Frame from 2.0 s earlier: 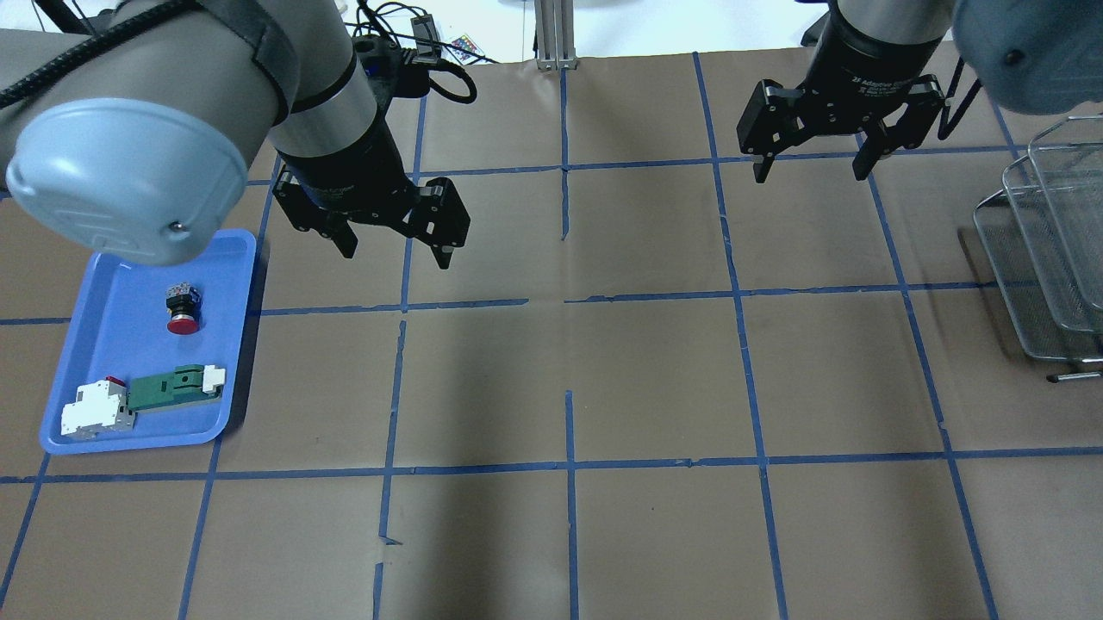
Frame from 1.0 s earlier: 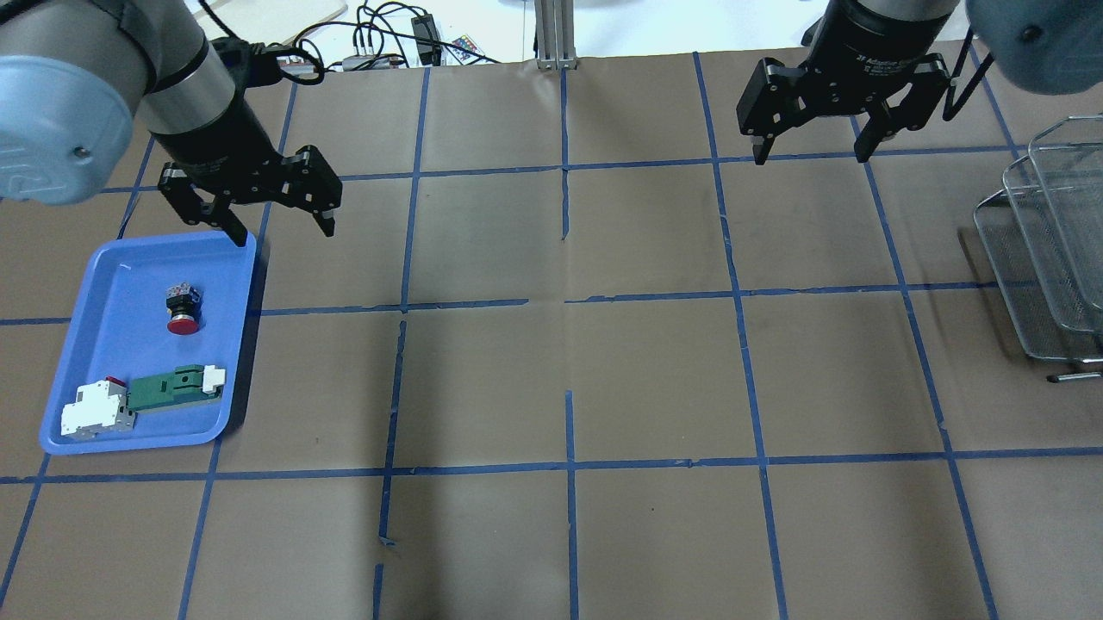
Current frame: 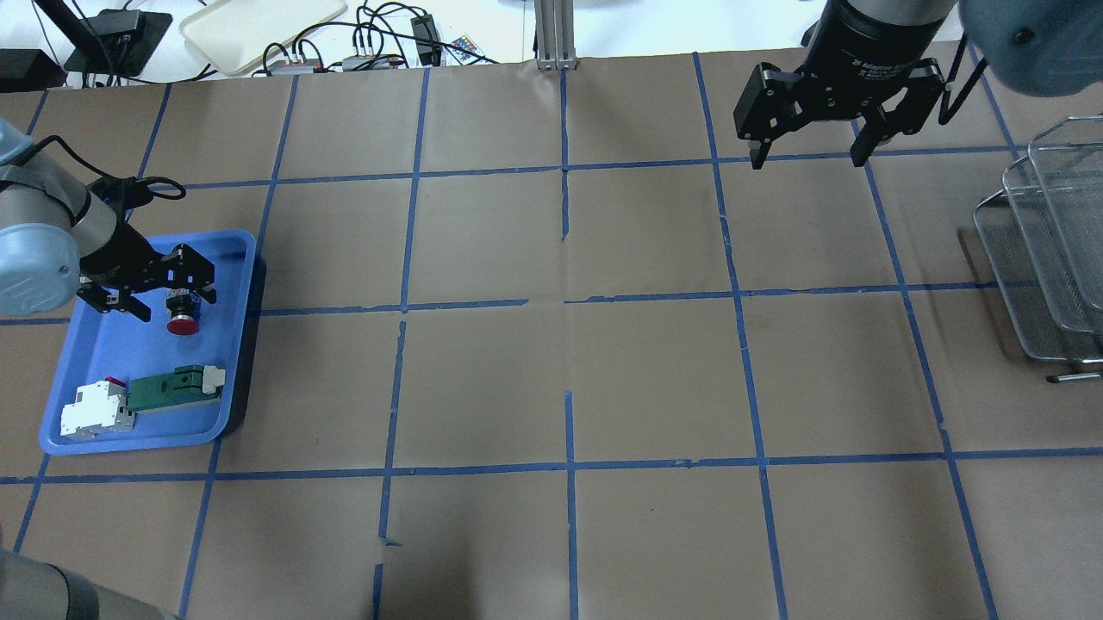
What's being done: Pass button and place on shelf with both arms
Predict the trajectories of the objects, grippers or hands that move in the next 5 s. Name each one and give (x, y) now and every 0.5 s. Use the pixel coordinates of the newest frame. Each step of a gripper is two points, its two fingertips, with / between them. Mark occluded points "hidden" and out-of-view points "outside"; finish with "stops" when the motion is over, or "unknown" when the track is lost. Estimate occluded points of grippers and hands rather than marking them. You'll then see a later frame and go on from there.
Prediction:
red push button: (183, 308) (183, 308) (183, 310) (187, 305) (195, 294) (196, 294) (196, 293) (195, 284) (193, 258) (238, 218) (360, 164)
robot's left gripper: (154, 315)/(215, 298) (160, 328)/(215, 313) (161, 343)/(209, 332) (180, 335)/(186, 333) (189, 311)/(196, 311) (172, 307)/(218, 301) (168, 305)/(225, 294) (182, 302)/(214, 297) (182, 270)/(204, 275) (211, 230)/(228, 244) (339, 170)/(347, 192)
robot's right gripper: (760, 162)/(852, 159) (760, 164)/(852, 161) (760, 166)/(852, 163) (762, 164)/(854, 161) (763, 162)/(856, 159) (763, 163)/(856, 160) (763, 163)/(856, 160) (763, 164)/(856, 161) (765, 164)/(858, 161) (764, 154)/(858, 151) (807, 121)/(899, 125)

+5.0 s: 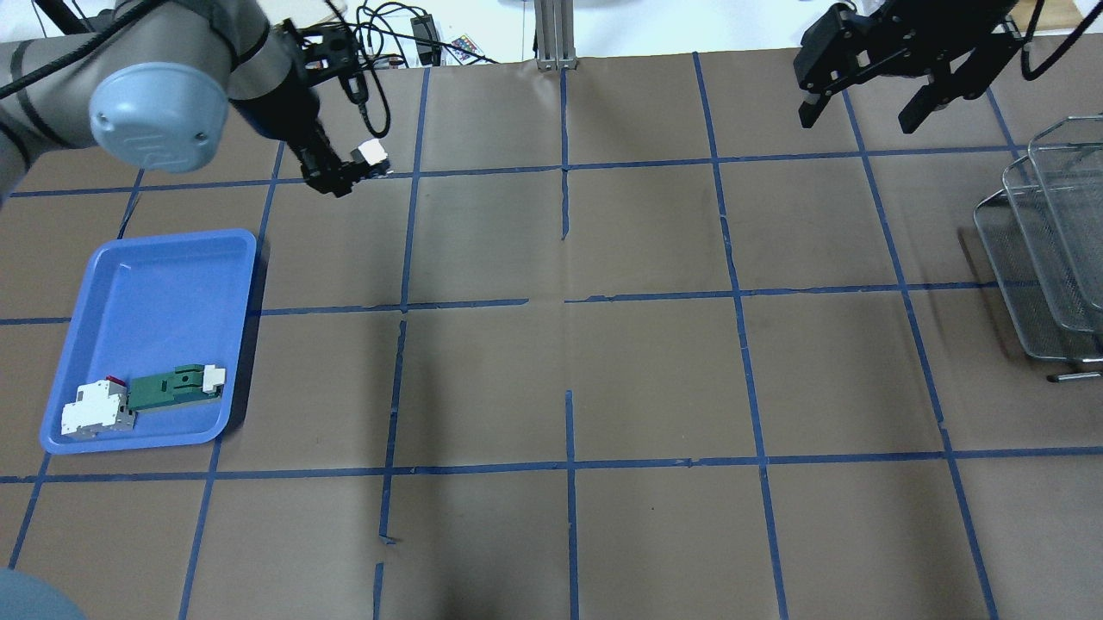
red push button: (360, 164) (525, 147) (661, 136) (747, 140) (800, 147) (819, 142) (838, 128) (849, 124) (847, 132) (846, 134) (875, 146)
robot's left gripper: (339, 170)/(347, 192) (521, 147)/(524, 173) (654, 141)/(655, 171) (731, 145)/(730, 178) (777, 157)/(775, 191) (792, 151)/(790, 186) (807, 132)/(806, 169) (813, 133)/(812, 170) (817, 132)/(816, 170) (811, 105)/(810, 184) (780, 89)/(784, 183)
robot's right gripper: (807, 121)/(899, 125) (860, 141)/(921, 117) (918, 170)/(921, 106) (904, 167)/(878, 91) (881, 158)/(853, 78) (879, 164)/(851, 84) (878, 182)/(849, 100) (874, 182)/(847, 100) (859, 169)/(844, 120) (857, 164)/(845, 125) (888, 170)/(876, 133)

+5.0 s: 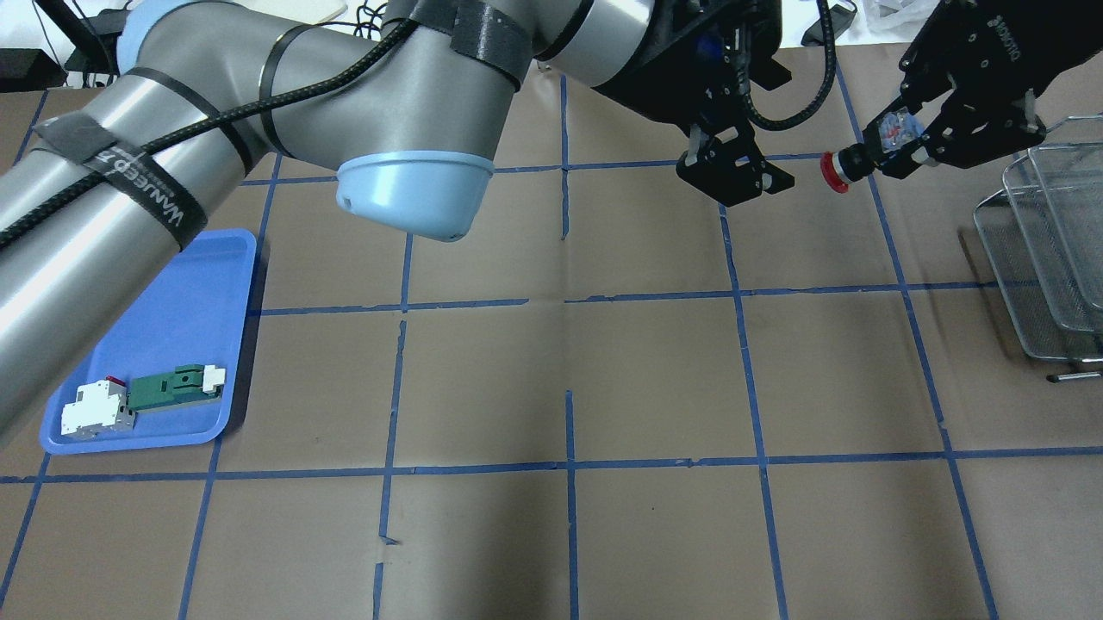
red push button: (875, 146) (1019, 154) hidden hidden hidden (1095, 204) stops
robot's left gripper: (780, 89)/(784, 183) (638, 107)/(662, 187) (486, 114)/(523, 178) (412, 123)/(472, 166) (373, 124)/(443, 159) (315, 148)/(393, 174) (294, 188)/(380, 194) (292, 211)/(380, 212) stops
robot's right gripper: (888, 170)/(876, 133) (1029, 166)/(1020, 137) outside outside outside outside outside (966, 182)/(1027, 127) (834, 190)/(935, 185) (797, 150)/(897, 150) (787, 169)/(883, 173)

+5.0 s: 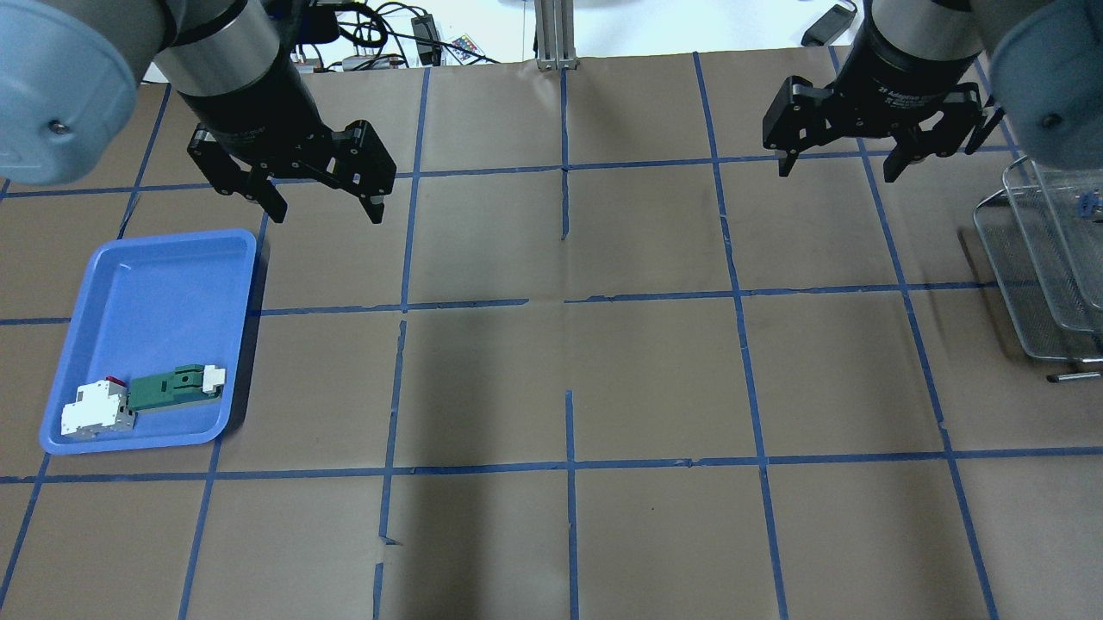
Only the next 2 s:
robot's right gripper: (787, 169)/(883, 173) (765, 180)/(861, 189) (764, 184)/(860, 193) (763, 188)/(859, 195) (770, 195)/(866, 193)

